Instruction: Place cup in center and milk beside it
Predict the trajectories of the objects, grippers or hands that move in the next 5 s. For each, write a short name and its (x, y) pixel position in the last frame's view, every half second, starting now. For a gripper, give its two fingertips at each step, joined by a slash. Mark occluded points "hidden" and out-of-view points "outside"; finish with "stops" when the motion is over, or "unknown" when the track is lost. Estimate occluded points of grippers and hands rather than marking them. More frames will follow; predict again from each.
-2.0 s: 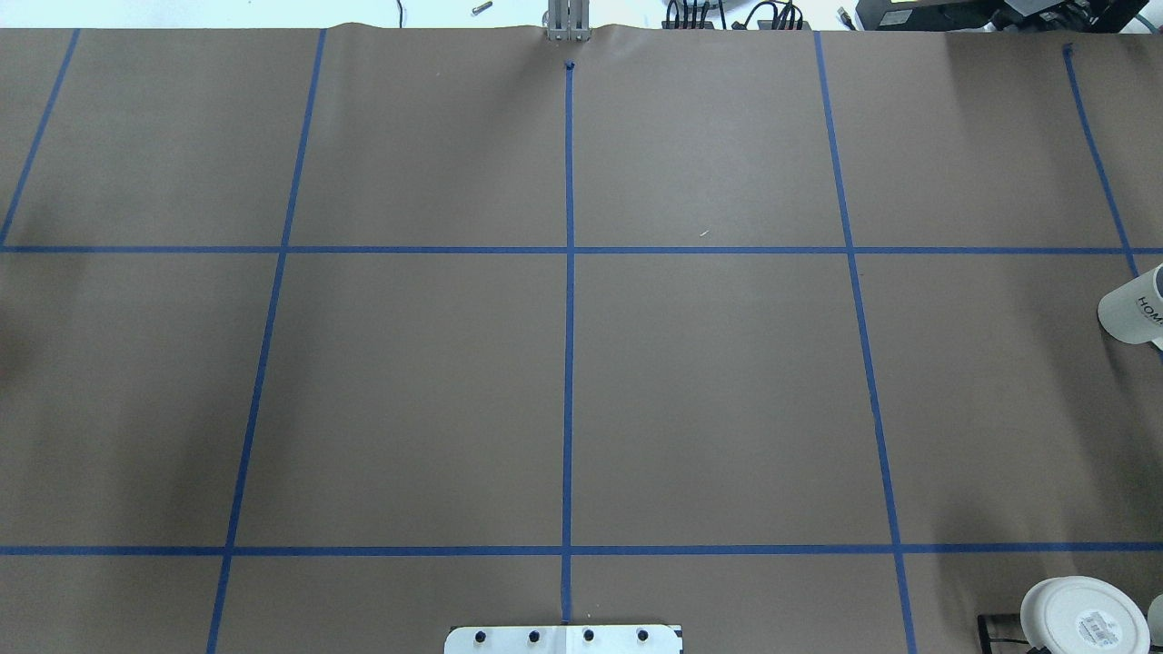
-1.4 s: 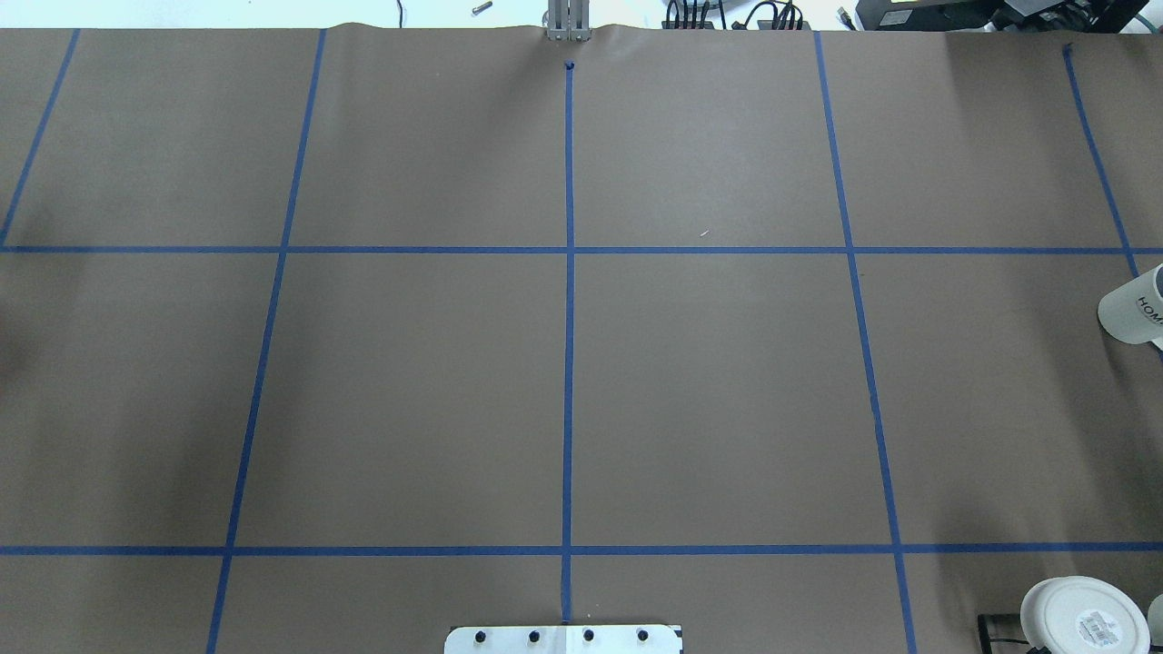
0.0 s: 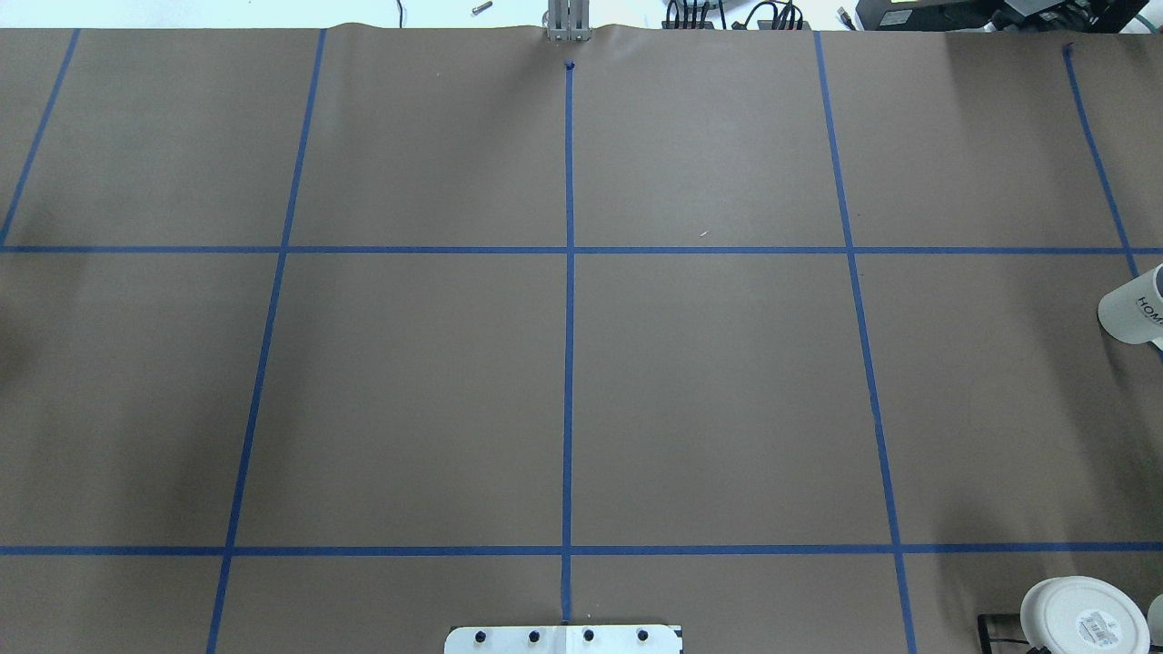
white mug: (1143, 309) (1143, 309) (1143, 309) (1143, 309) (1141, 305) (1132, 292) (1124, 280) (1026, 247) (808, 188) (632, 186) (579, 228)
right gripper: outside outside outside outside outside outside outside (1058, 229)/(1068, 235) (833, 169)/(845, 175) (651, 169)/(665, 175) (595, 213)/(611, 218)

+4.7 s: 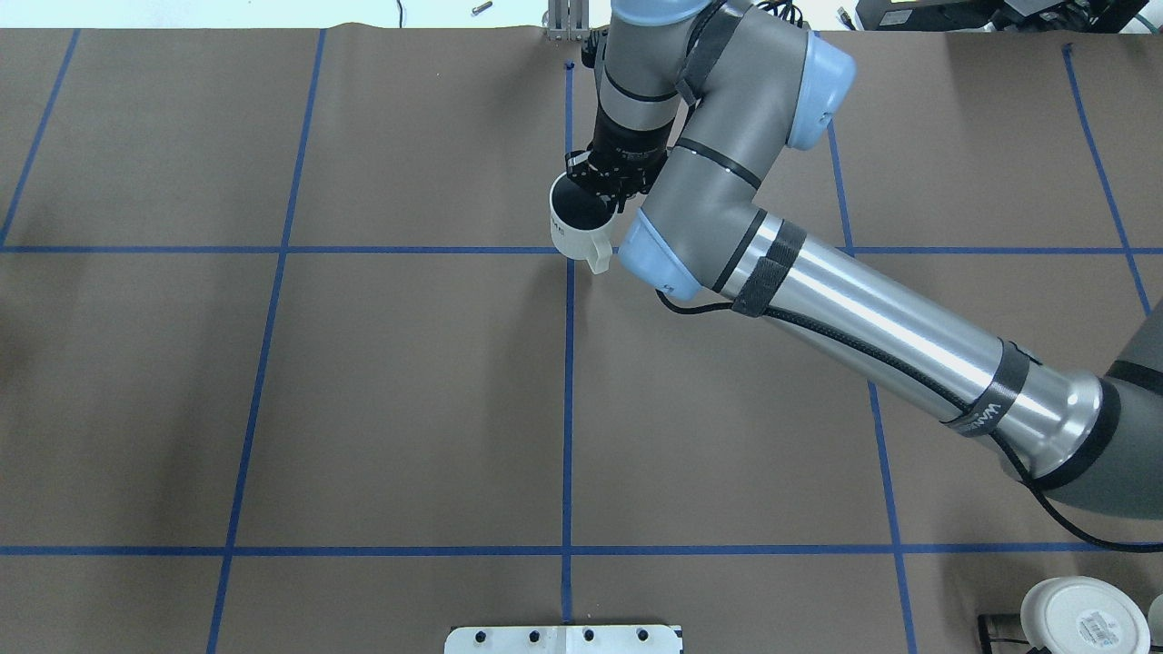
right gripper: (598, 203)/(612, 209) (593, 219)/(609, 225) (590, 190)/(645, 197) (629, 165)/(708, 173) (723, 156)/(801, 165) (733, 156)/(811, 165) (735, 155)/(813, 165) (737, 153)/(814, 164) (738, 153)/(815, 163) (740, 157)/(817, 166) (748, 158)/(824, 168)

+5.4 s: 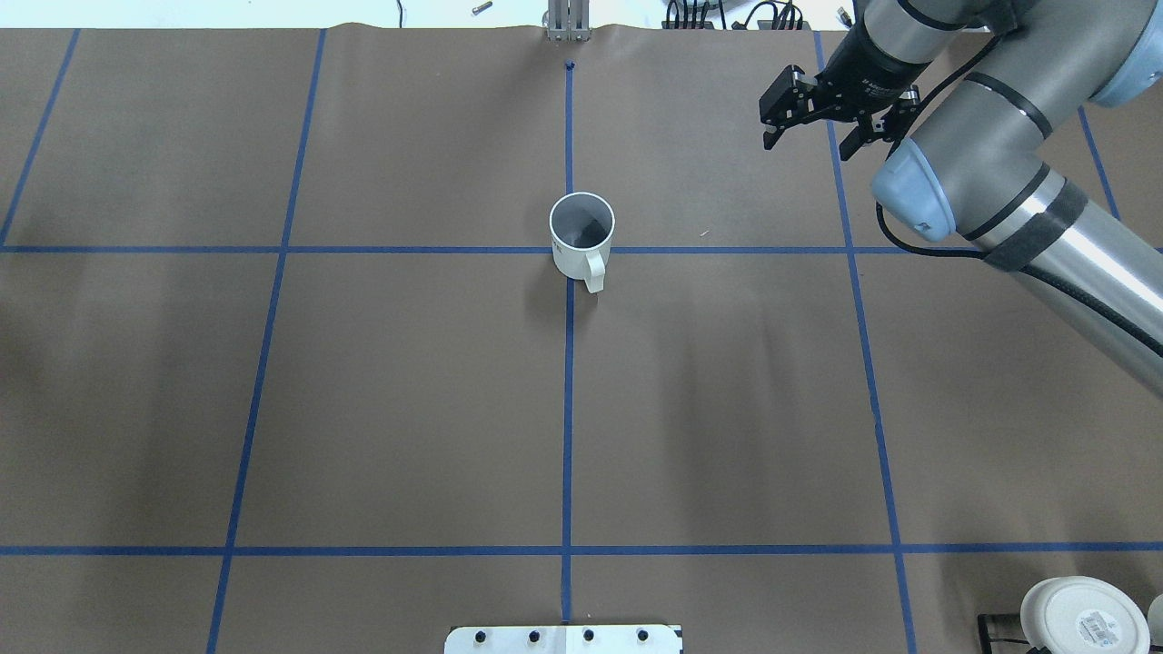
blue and white milk carton: hidden hidden (31, 105) (255, 143) (422, 188) (487, 207) (520, 211) stops
left gripper: outside outside outside (174, 97)/(239, 90) (364, 153)/(422, 145) (439, 179)/(497, 171) (462, 189)/(533, 170) (353, 152)/(439, 132) (106, 142)/(198, 133) outside outside
right gripper: (767, 149)/(843, 160) (843, 139)/(919, 150) (920, 130)/(994, 139) (1039, 175)/(1113, 181) (1096, 201)/(1161, 205) (1108, 204)/(1161, 208) (1114, 205)/(1161, 209) (1119, 210)/(1161, 214) (1133, 219)/(1161, 223) outside outside

